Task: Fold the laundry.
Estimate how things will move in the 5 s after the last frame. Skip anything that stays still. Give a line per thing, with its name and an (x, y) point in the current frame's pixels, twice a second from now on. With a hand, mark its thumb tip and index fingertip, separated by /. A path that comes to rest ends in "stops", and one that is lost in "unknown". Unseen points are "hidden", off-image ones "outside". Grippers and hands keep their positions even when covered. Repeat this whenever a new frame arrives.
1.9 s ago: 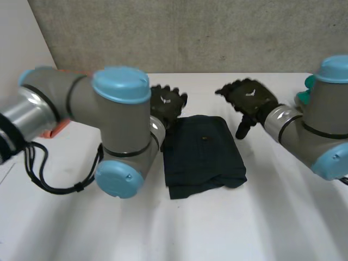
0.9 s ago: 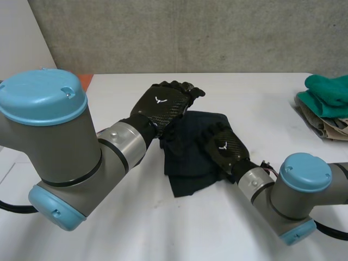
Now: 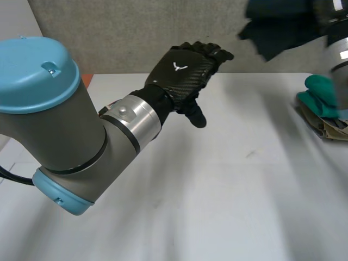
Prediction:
dark folded trousers: (288, 23) (333, 86) (330, 88) (328, 90) stops
orange towel: (52, 102) (52, 102) (52, 102) (52, 102) (52, 102) (52, 102) (52, 102) (52, 102) (52, 102) (97, 123) (153, 150)
left robot hand: (202, 125)/(233, 57) (222, 148)/(261, 79) (221, 153)/(262, 85) (183, 79)/(204, 14) (73, 101)/(84, 57) (53, 121)/(59, 93) (52, 127)/(58, 102) (49, 132)/(56, 106) (46, 137)/(54, 111) (100, 143)/(111, 106) (168, 149)/(182, 99)
right robot hand: (318, 27)/(307, 3) outside outside outside (251, 158)/(222, 108) (253, 178)/(224, 130) (255, 182)/(226, 134) (257, 180)/(228, 133) (258, 179)/(230, 131) (269, 168)/(245, 119) (281, 156)/(263, 104)

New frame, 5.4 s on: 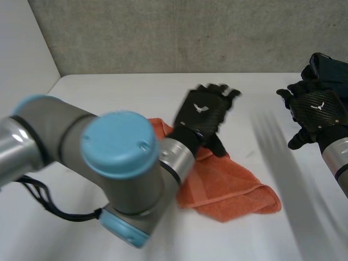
orange towel: (198, 171) (198, 171) (197, 171) (188, 142) (166, 132) (153, 152) (150, 160) (150, 161) (151, 164) (158, 169) (167, 172)
left robot hand: (222, 154)/(239, 93) (191, 200)/(218, 152) (186, 204)/(206, 172) (154, 129)/(167, 103) (150, 113)/(160, 87) (130, 135)/(133, 116) (112, 152)/(117, 117) (132, 149)/(143, 115) (130, 183)/(146, 158) (133, 142)/(149, 92) (147, 164)/(170, 127)
right robot hand: (291, 146)/(278, 92) (287, 182)/(264, 130) (285, 196)/(259, 144) (285, 179)/(267, 127) (213, 167)/(216, 143) (206, 136)/(194, 114) (221, 152)/(205, 111) (243, 187)/(222, 139) (197, 199)/(185, 154) (211, 177)/(195, 153) (214, 172)/(189, 145)

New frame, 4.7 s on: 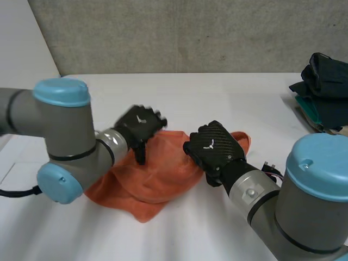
orange towel: (163, 172) (170, 172) (178, 171) (178, 171) (175, 172) (174, 16) (200, 139) (203, 148) (203, 151) (208, 152) (211, 149)
left robot hand: (141, 163)/(165, 123) (151, 165)/(174, 130) (161, 168)/(183, 136) (156, 158)/(172, 132) (140, 142)/(149, 120) (122, 38)/(126, 19) (124, 177)/(134, 154) (132, 161)/(152, 122) (127, 152)/(143, 125) (119, 137)/(130, 117) (108, 127)/(116, 108)
right robot hand: (211, 181)/(189, 154) (216, 167)/(190, 139) (221, 153)/(190, 125) (231, 147)/(202, 121) (243, 145)/(221, 126) (258, 22)/(253, 2) (239, 165)/(226, 146) (238, 184)/(221, 163) (244, 181)/(221, 143) (279, 181)/(253, 138) (304, 165)/(285, 135)

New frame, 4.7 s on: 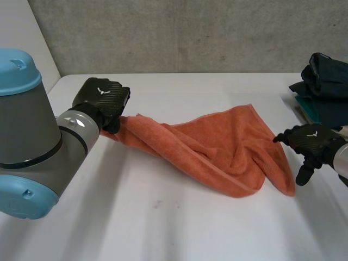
orange towel: (211, 151) (211, 147) (197, 157) (189, 86) (194, 64) (201, 115) (204, 137) (200, 118) (197, 99) (198, 121) (201, 147)
left robot hand: (115, 130)/(123, 110) (103, 126)/(111, 106) (91, 129)/(98, 110) (83, 78)/(86, 58) (86, 62)/(87, 42) (94, 97)/(96, 78) (96, 106)/(100, 87) (91, 78)/(95, 58) (86, 50)/(91, 29) (91, 86)/(95, 66) (97, 127)/(101, 108)
right robot hand: (300, 182)/(274, 140) (306, 154)/(293, 131) (315, 143)/(300, 127) (315, 93)/(301, 74) (311, 93)/(296, 70) (309, 150)/(286, 120) (311, 164)/(286, 133) (318, 116)/(301, 89) (325, 67)/(316, 45) (306, 105)/(295, 77) (291, 156)/(273, 123)

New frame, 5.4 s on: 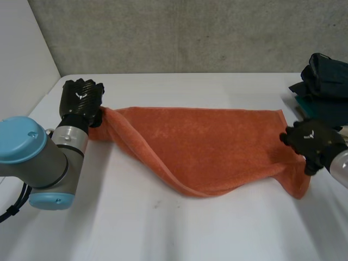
left robot hand: (97, 124)/(101, 105) (99, 127)/(102, 108) (99, 128)/(102, 109) (98, 127)/(101, 108) (96, 125)/(99, 107) (95, 128)/(99, 109) (94, 130)/(98, 112) (92, 124)/(96, 107) (90, 117)/(93, 101) (89, 119)/(92, 104) (89, 125)/(92, 109)
right robot hand: (309, 173)/(282, 138) (316, 185)/(299, 164) (313, 197)/(290, 171) (307, 190)/(285, 165) (304, 171)/(289, 154) (304, 177)/(287, 159) (304, 183)/(286, 164) (299, 194)/(279, 168) (292, 207)/(270, 172) (294, 202)/(273, 174) (297, 193)/(280, 175)

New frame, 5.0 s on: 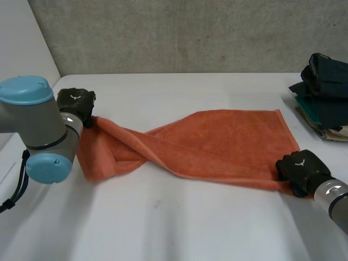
orange towel: (201, 150) (202, 147) (206, 150) (204, 147) (203, 144) (201, 145) (196, 156) (191, 167) (187, 173) (184, 169) (181, 165)
left robot hand: (89, 125)/(92, 109) (92, 126)/(94, 111) (100, 135)/(103, 121) (92, 124)/(96, 109) (84, 112)/(89, 98) (77, 110)/(82, 95) (72, 141)/(81, 122) (68, 172)/(80, 150) (68, 184)/(81, 159) (75, 167)/(85, 142) (81, 151)/(89, 124)
right robot hand: (297, 193)/(280, 175) (310, 171)/(296, 152) (313, 162)/(301, 147) (316, 143)/(302, 128) (318, 123)/(303, 110) (320, 113)/(304, 99) (320, 138)/(303, 124) (321, 164)/(301, 148) (312, 172)/(292, 154) (290, 153)/(273, 134) (269, 134)/(254, 114)

